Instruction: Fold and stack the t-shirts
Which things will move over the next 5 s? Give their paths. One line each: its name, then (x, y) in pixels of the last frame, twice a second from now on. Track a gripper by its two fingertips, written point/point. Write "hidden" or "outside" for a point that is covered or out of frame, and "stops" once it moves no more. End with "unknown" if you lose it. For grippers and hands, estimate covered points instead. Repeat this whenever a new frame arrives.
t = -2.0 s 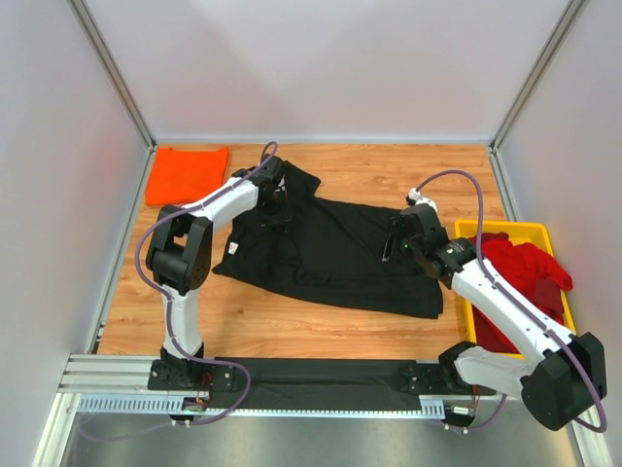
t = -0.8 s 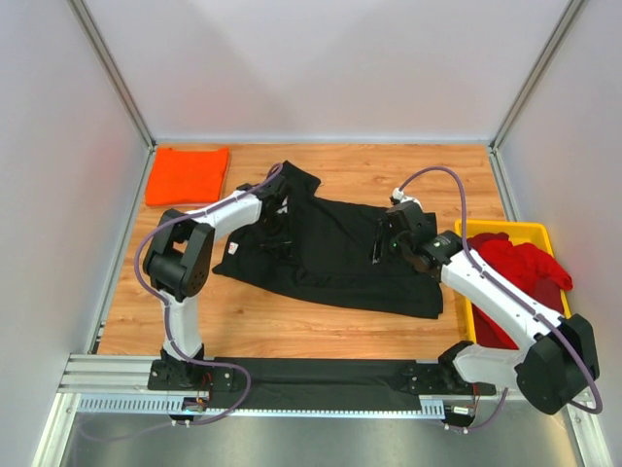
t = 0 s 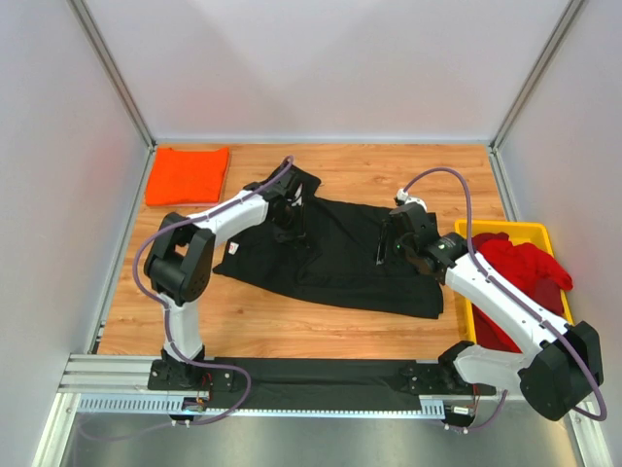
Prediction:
robot's left gripper: (297, 246)/(305, 245) (232, 278)/(240, 276) (226, 289)/(235, 285) (260, 245)/(267, 242) (271, 238)/(278, 235) (270, 233)/(276, 230) (271, 228)/(278, 226) (272, 228)/(274, 227) (272, 225)/(272, 225) (272, 222)/(275, 221) (279, 218)/(287, 218)
robot's right gripper: (376, 257)/(388, 259) (385, 286)/(396, 289) (401, 301)/(411, 306) (401, 286)/(412, 291) (415, 294)/(426, 299) stops

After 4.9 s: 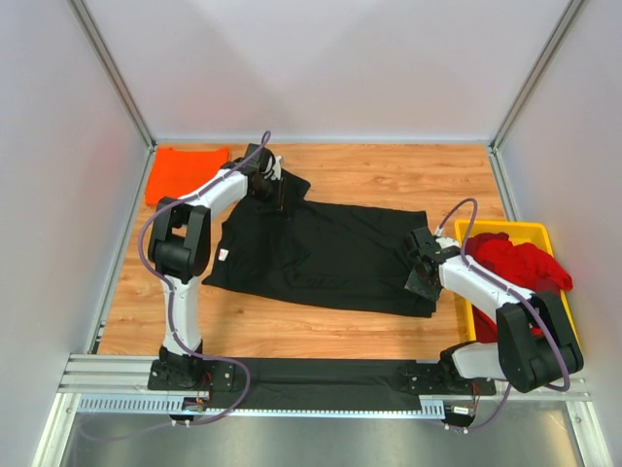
robot's left gripper: (279, 217)/(287, 217) (279, 224)/(282, 224) (276, 222)/(276, 222) (272, 220)/(272, 220) (271, 220)/(271, 219) (265, 174)/(279, 173) (254, 182)/(268, 179) (260, 181)/(273, 179) (258, 178)/(272, 177) (264, 172)/(276, 171) (275, 174)/(275, 174)
robot's right gripper: (415, 292)/(425, 296) (415, 292)/(425, 296) (415, 292)/(425, 296) (415, 292)/(425, 296) (415, 292)/(425, 296) (399, 230)/(418, 235) (408, 206)/(428, 213) (415, 214)/(433, 220) (420, 214)/(428, 216) stops

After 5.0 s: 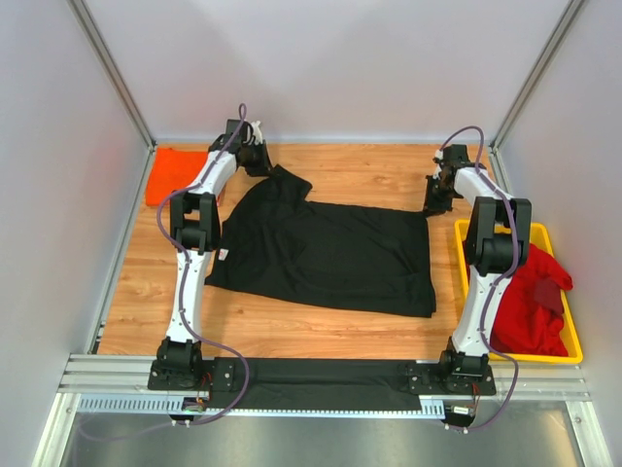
black t-shirt: (318, 251) (320, 248) (321, 244) (322, 243) (324, 243) (328, 252) (329, 259) stops
robot's left gripper: (275, 174)/(275, 174) (276, 166)/(276, 166) (267, 160)/(267, 160) (264, 164)/(264, 164) (261, 167)/(261, 167) (260, 191)/(260, 191) (254, 213)/(254, 213) (251, 223)/(251, 223) (247, 240)/(247, 240) (247, 253)/(247, 253) (249, 234)/(256, 233)
robot's right gripper: (425, 215)/(425, 215) (425, 212)/(425, 212) (429, 203)/(429, 203) (433, 201)/(433, 201) (437, 202)/(437, 202) (440, 219)/(440, 219) (442, 234)/(442, 234) (441, 239)/(441, 239) (439, 250)/(439, 250) (438, 256)/(438, 256) (435, 244)/(442, 248)

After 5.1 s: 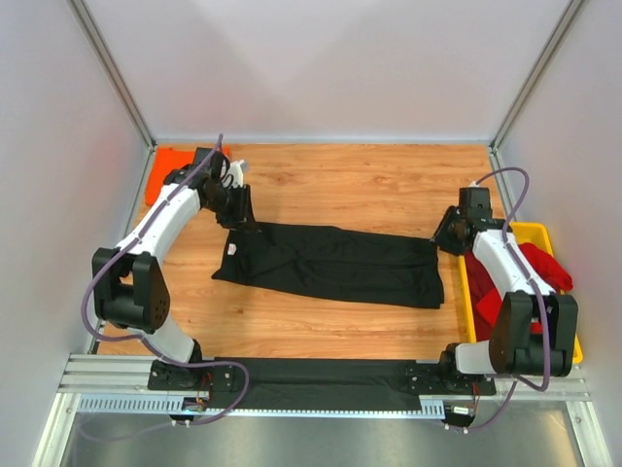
robot's left gripper: (251, 230)/(257, 229) (246, 248)/(253, 247) (255, 231)/(263, 229) (256, 238)/(262, 237) (248, 241)/(255, 240) (254, 223)/(262, 221) (254, 249)/(263, 247) (241, 250)/(253, 249) (245, 253)/(257, 252) (253, 256)/(263, 255) (245, 245)/(255, 245)
robot's right gripper: (432, 242)/(440, 247) (434, 261)/(441, 265) (427, 242)/(436, 246) (424, 240)/(434, 244) (432, 230)/(435, 231) (430, 224)/(435, 225) (427, 244)/(430, 246) (428, 240)/(432, 241) (423, 232)/(428, 234) stops

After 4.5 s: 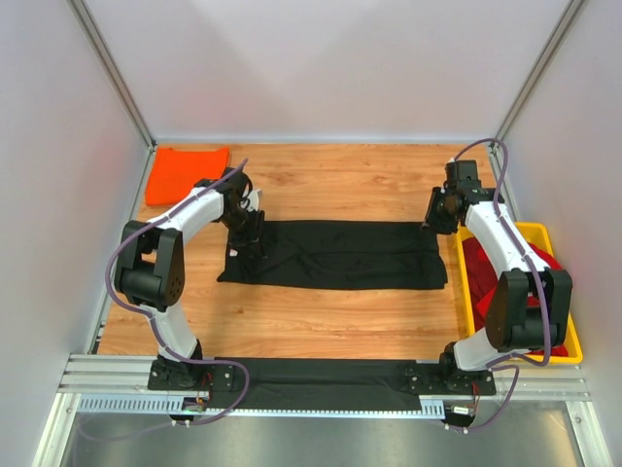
robot's left gripper: (254, 256)/(264, 255) (245, 246)/(255, 246) (245, 252)/(255, 252) (252, 259)/(260, 258) (264, 261)/(272, 260) (260, 261)/(269, 261) (262, 258)/(271, 258) (270, 263)/(270, 263) (277, 275)/(277, 275) (278, 257)/(285, 259) (279, 243)/(288, 246)

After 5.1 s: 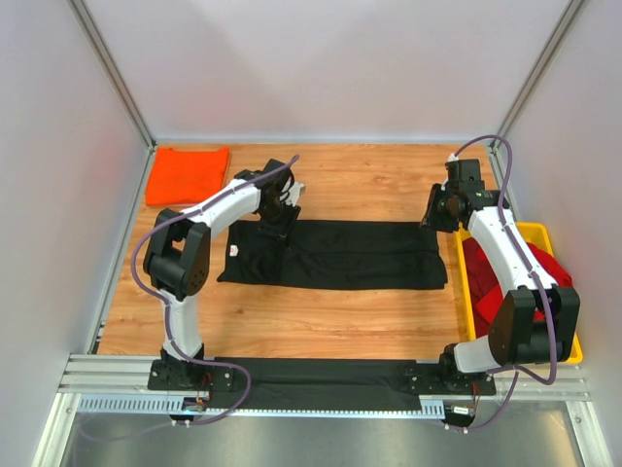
robot's left gripper: (279, 243)/(288, 246) (281, 245)/(287, 247) (291, 254)/(295, 256) (290, 253)/(296, 255) (261, 255)/(268, 254) (267, 272)/(276, 272) (264, 295)/(271, 296) (269, 285)/(277, 285) (267, 278)/(276, 278) (268, 280)/(277, 281) (268, 268)/(268, 268)
robot's right gripper: (423, 224)/(429, 226) (423, 224)/(430, 226) (423, 224)/(430, 226) (402, 227)/(409, 229) (318, 231)/(325, 230) (285, 231)/(293, 229) (283, 240)/(289, 238) (284, 239)/(289, 238) (289, 238)/(290, 238) stops

